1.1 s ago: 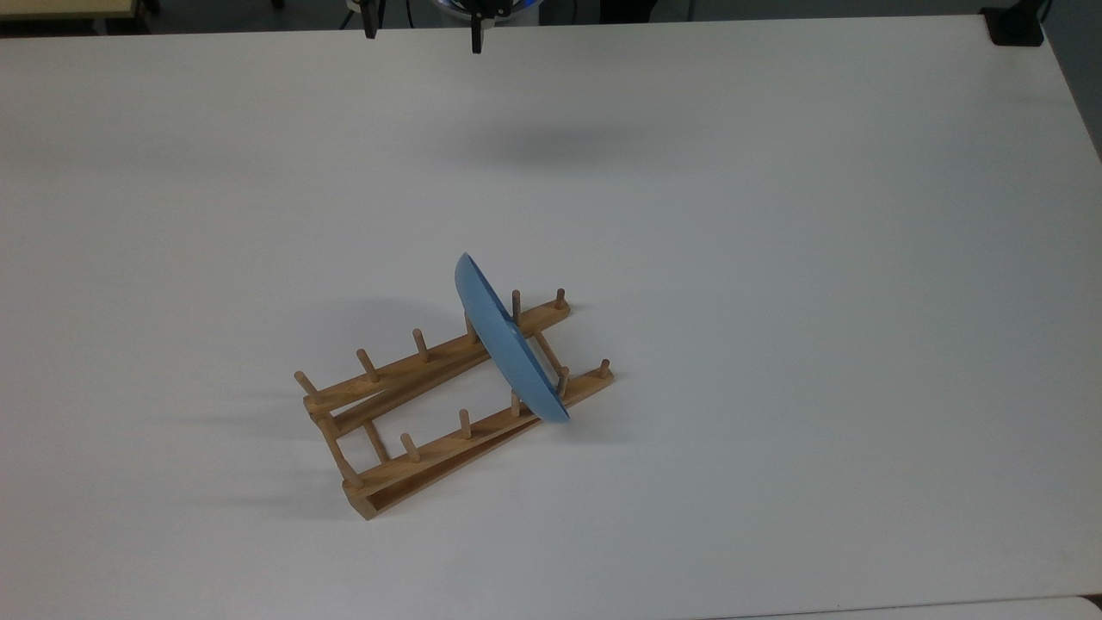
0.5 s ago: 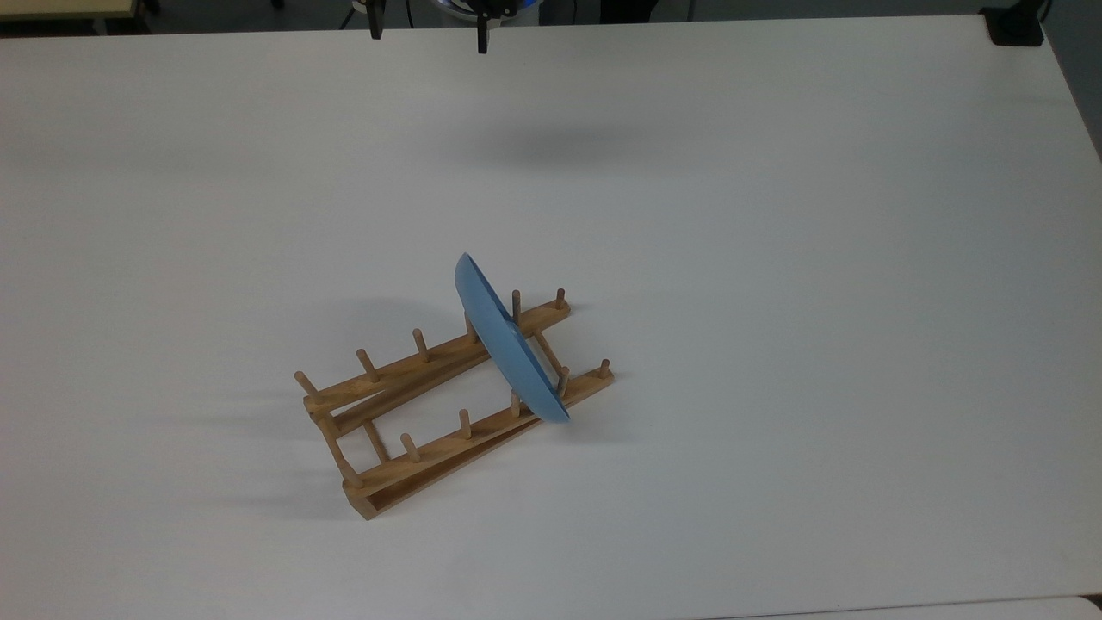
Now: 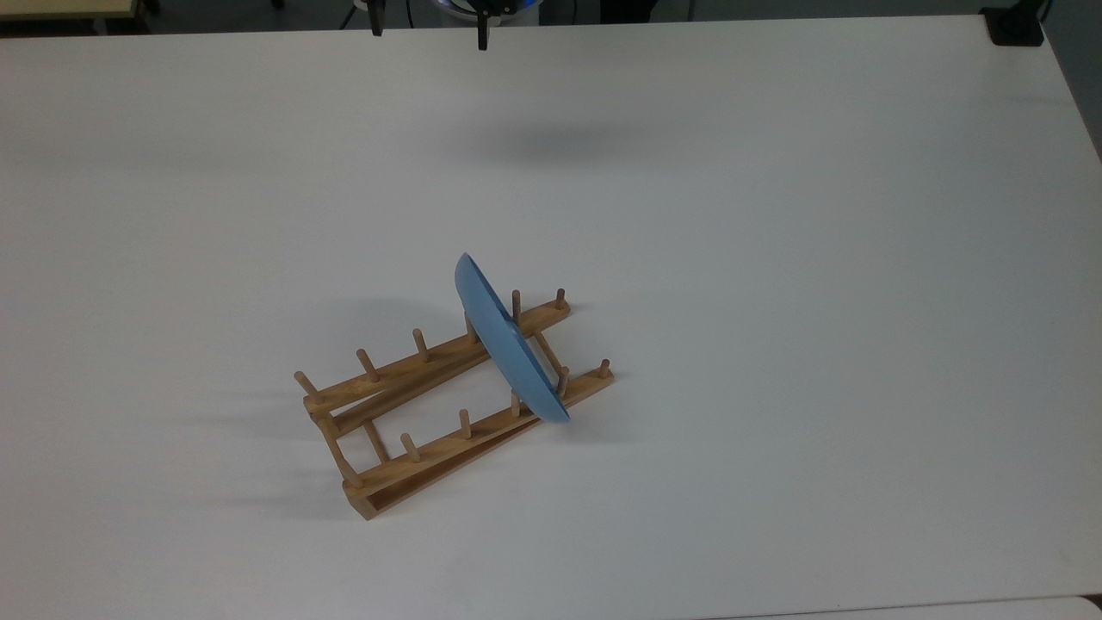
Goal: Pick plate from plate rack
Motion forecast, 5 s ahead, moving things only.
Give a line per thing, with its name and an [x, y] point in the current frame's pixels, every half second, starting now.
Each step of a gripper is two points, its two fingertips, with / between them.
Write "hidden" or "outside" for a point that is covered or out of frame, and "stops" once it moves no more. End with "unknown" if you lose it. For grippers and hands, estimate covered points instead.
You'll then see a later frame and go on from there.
blue plate: [511, 339] [511, 339] [511, 339] [511, 339] [515, 340] [525, 340] [491, 311] [436, 230] [376, 128] [373, 154] [381, 190]
gripper: [385, 32]/[480, 45] [367, 51]/[464, 47] [351, 155]/[453, 152] [406, 254]/[501, 257] [443, 284]/[505, 287] [466, 290]/[475, 290] [425, 260]/[434, 261] [364, 156]/[374, 155] [286, 87]/[293, 85] [304, 151]/[310, 148] [308, 196]/[314, 193]

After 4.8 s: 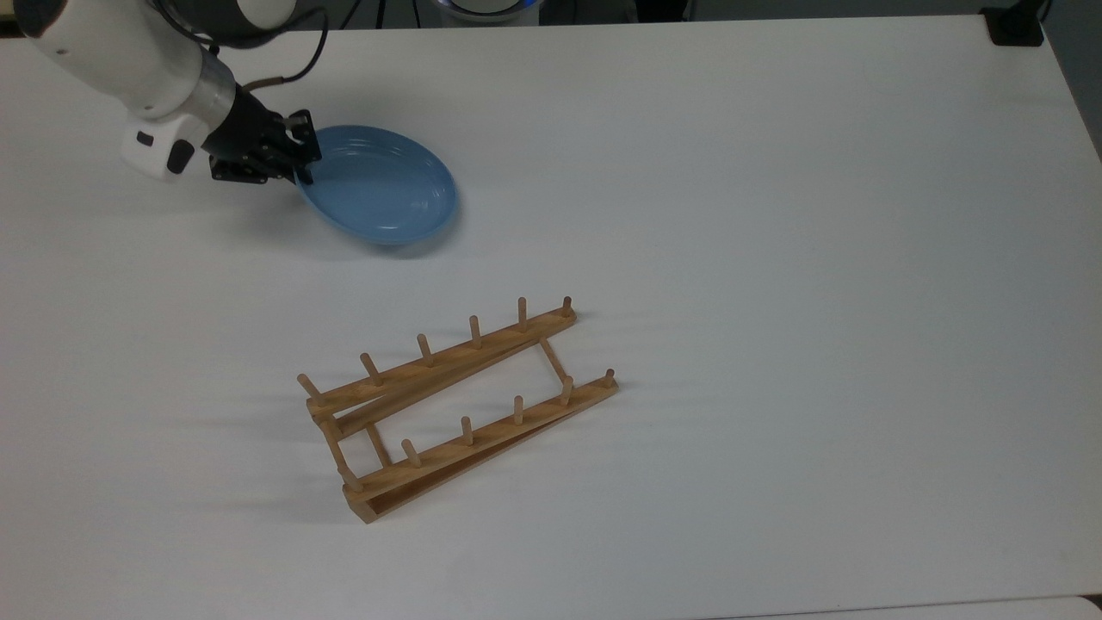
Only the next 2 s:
gripper: [305, 186]/[311, 184] [298, 210]/[325, 199] [245, 191]/[316, 174] [267, 71]/[351, 82] [291, 21]/[383, 46]

